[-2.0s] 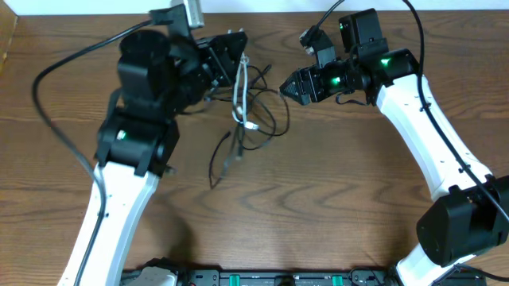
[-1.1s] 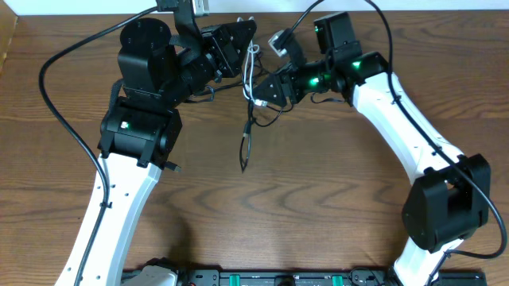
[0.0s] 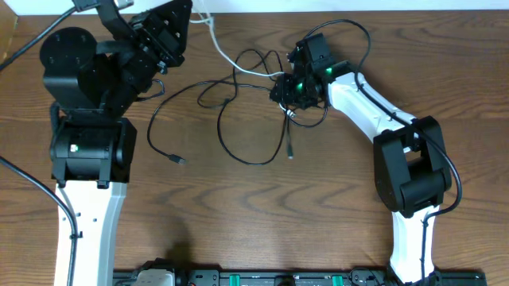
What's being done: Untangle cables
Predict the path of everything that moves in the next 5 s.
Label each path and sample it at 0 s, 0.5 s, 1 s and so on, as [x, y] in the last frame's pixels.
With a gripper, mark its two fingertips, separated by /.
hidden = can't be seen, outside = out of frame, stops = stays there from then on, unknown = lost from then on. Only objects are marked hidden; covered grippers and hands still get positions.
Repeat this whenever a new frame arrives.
white cable: [227, 49] [219, 54] [219, 55] [219, 57] [219, 57] [243, 56] [240, 83] [242, 88] [244, 93] [241, 95] [235, 93]
long black cable: [235, 99] [237, 100] [237, 100] [237, 101] [237, 101] [243, 111] stops
short black cable: [251, 115] [251, 116] [251, 116] [251, 116] [251, 116] [264, 139] stops
robot's left gripper: [185, 2]/[186, 1] outside outside outside [171, 7]/[172, 6] [173, 11]/[174, 10] [211, 45]/[212, 44] [241, 56]/[242, 55] [252, 49]/[253, 48] [254, 42]/[255, 42] [259, 37]/[259, 36]
robot's right gripper: [272, 96]/[285, 99] [286, 105]/[305, 106] [295, 79]/[322, 67] [264, 98]/[282, 81] [273, 84]/[273, 84] [299, 45]/[299, 45] [268, 66]/[268, 66] [256, 95]/[262, 85] [254, 91]/[267, 68] [250, 64]/[253, 60] [234, 61]/[241, 52]

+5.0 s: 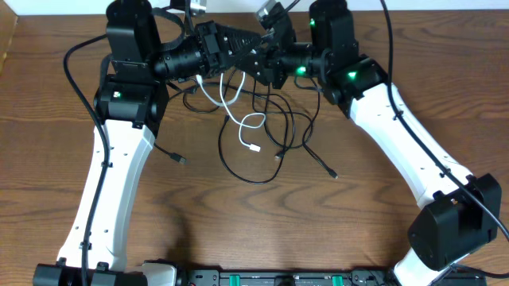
white cable: [235, 94] [253, 78] [290, 61] [338, 40] hidden [444, 38] hidden [455, 32] [453, 24] hidden hidden
robot's left gripper: [258, 38]/[259, 37] [261, 39]/[262, 37] [248, 48]/[262, 41] [210, 73]/[235, 63] [196, 77]/[223, 66] [196, 78]/[223, 67] [196, 77]/[222, 66] [194, 74]/[220, 64] [194, 77]/[221, 67] [197, 88]/[225, 81] [249, 92]/[277, 87]
robot's right gripper: [235, 62]/[242, 52] [236, 50]/[236, 50] [307, 38]/[307, 38] outside outside outside outside outside outside/[507, 4] [392, 29]/[424, 41] [364, 57]/[397, 65]

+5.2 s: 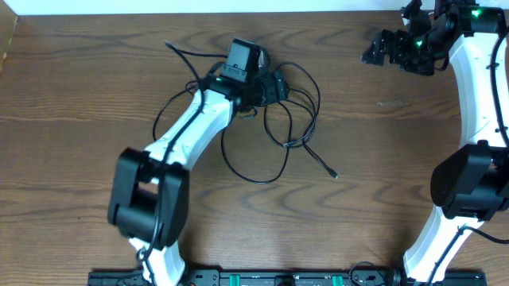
long black cable: [245, 110] [246, 104] [248, 94] [240, 99] [232, 105] [228, 109] [229, 107] [244, 86] [266, 54] [272, 63] [266, 88]
short black cable: [270, 137] [266, 137] [261, 137] [248, 144] [236, 150] [229, 154] [227, 146] [264, 108] [326, 57] [350, 54] [382, 73]
robot's left gripper: [260, 98]/[287, 87] [275, 89]/[276, 88] [265, 41]/[266, 41] [230, 4]/[232, 4] outside outside [220, 0]/[222, 0] [172, 40]/[174, 39] [125, 72]/[127, 71] [85, 90]/[86, 89] [53, 106]/[54, 105]
robot's right gripper: [364, 57]/[398, 66] [359, 64]/[392, 72] [338, 70]/[371, 75] [326, 72]/[359, 74] [316, 73]/[346, 74] [276, 81]/[305, 82] [276, 114]/[293, 113] [366, 63]/[367, 63] outside outside outside

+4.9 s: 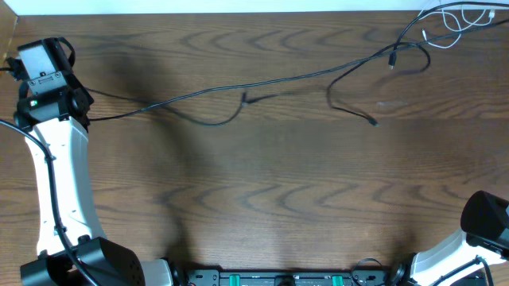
long black cable: [266, 83] [266, 107] [255, 112] [244, 116] [251, 121] [286, 127] [288, 119] [285, 119] [285, 119] [282, 120] [271, 123]
short black cable: [386, 68] [367, 97] [339, 112] [311, 127] [294, 136] [293, 137] [293, 137] [293, 137] [294, 137] [286, 131] [241, 103]
robot's left gripper: [53, 106]/[54, 105] [66, 100]/[68, 99] [152, 90]/[165, 86] [154, 92]/[180, 87] [156, 95]/[182, 90] [171, 94]/[197, 90] [189, 111]/[213, 110] [214, 132]/[236, 132] [225, 140]/[245, 141] [238, 145]/[239, 145] [209, 34]/[211, 34]
robot's right gripper: outside outside outside outside outside outside outside [423, 21]/[423, 21] [422, 24]/[422, 24] [422, 25]/[422, 25] [392, 23]/[393, 23]

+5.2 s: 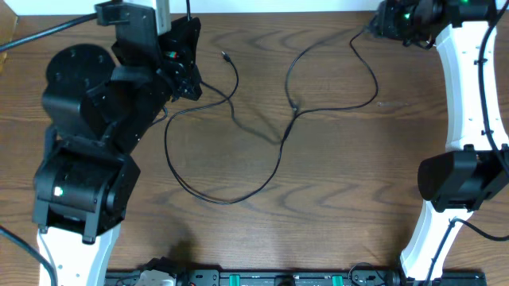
short black cable: [223, 91] [218, 89] [212, 86] [209, 85] [210, 89] [211, 87] [221, 69] [241, 50] [258, 79] [261, 79] [269, 94]
robot's left gripper: [193, 23]/[195, 23] [193, 12]/[195, 12] [165, 1]/[167, 1] [157, 5]/[159, 5] [166, 9]/[168, 8] [166, 8]/[168, 8] [168, 17]/[169, 16] [179, 28]/[181, 28] [232, 82]/[233, 82] [249, 94]/[250, 94] [249, 93]/[250, 93]
robot's right gripper: [369, 26]/[390, 29] [325, 58]/[357, 53] [274, 111]/[293, 91] [259, 150]/[266, 123] [262, 157]/[262, 130] [245, 151]/[246, 145] [253, 116]/[253, 116] [273, 65]/[273, 65] [265, 62]/[265, 62] [265, 58]/[267, 58] [253, 57]/[266, 60]

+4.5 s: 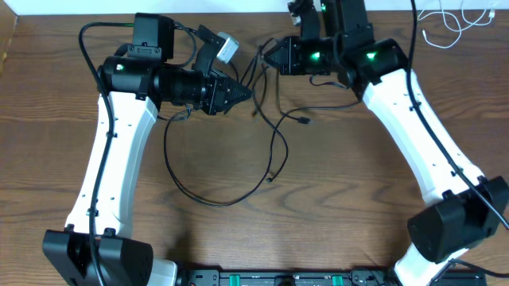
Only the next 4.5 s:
short black cable: [261, 79] [269, 94] [270, 123] [310, 83] [425, 60] [437, 70] [429, 103] [436, 113] stops
robot's left gripper: [249, 94]/[250, 94] [249, 93]/[250, 93] [252, 91]/[253, 91] [245, 84]/[263, 97] [245, 84]/[262, 97] [242, 79]/[261, 93] [242, 75]/[261, 88] [241, 75]/[261, 88] [237, 76]/[259, 86] [216, 82]/[243, 86]
robot's right gripper: [265, 58]/[267, 58] [253, 57]/[266, 60] [245, 68]/[251, 69] [326, 1]/[326, 1] outside outside outside outside [392, 54]/[421, 58] [339, 86]/[359, 88]

